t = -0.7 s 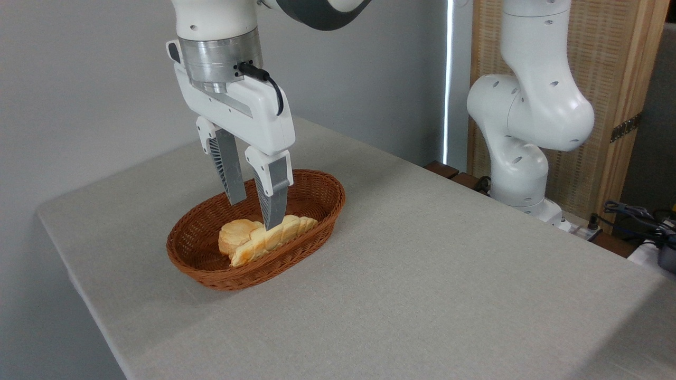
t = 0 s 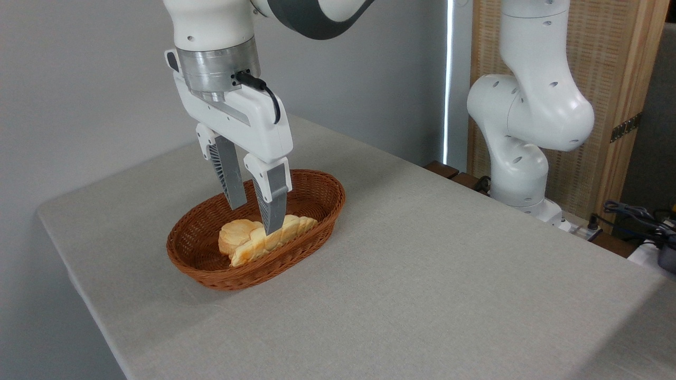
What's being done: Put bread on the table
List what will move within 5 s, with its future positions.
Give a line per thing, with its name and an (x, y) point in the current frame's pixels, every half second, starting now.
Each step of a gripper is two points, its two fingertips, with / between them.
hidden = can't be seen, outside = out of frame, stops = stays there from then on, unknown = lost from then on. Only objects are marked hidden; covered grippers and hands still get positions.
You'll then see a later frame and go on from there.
robot gripper: (238, 207)/(272, 233) (239, 207)/(274, 234) (241, 208)/(276, 234) (242, 208)/(277, 234) (245, 207)/(280, 232) (240, 203)/(271, 228) (230, 207)/(255, 233) (251, 220)/(275, 246) (258, 224)/(281, 248) stops

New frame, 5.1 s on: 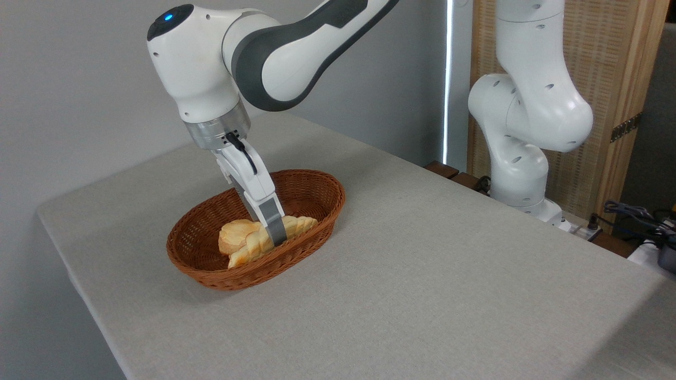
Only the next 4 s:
long braided bread: (272, 242) (270, 240) (270, 240) (269, 240) (263, 232) (278, 233) (294, 267) (301, 299) (280, 302)
robot gripper: (260, 225)/(279, 246) (265, 229)/(274, 239) (265, 229)/(274, 239) (264, 228)/(272, 237) (259, 218)/(267, 227) (277, 218)/(286, 226) (288, 225)/(307, 241) (291, 228)/(319, 252) (272, 209)/(302, 237)

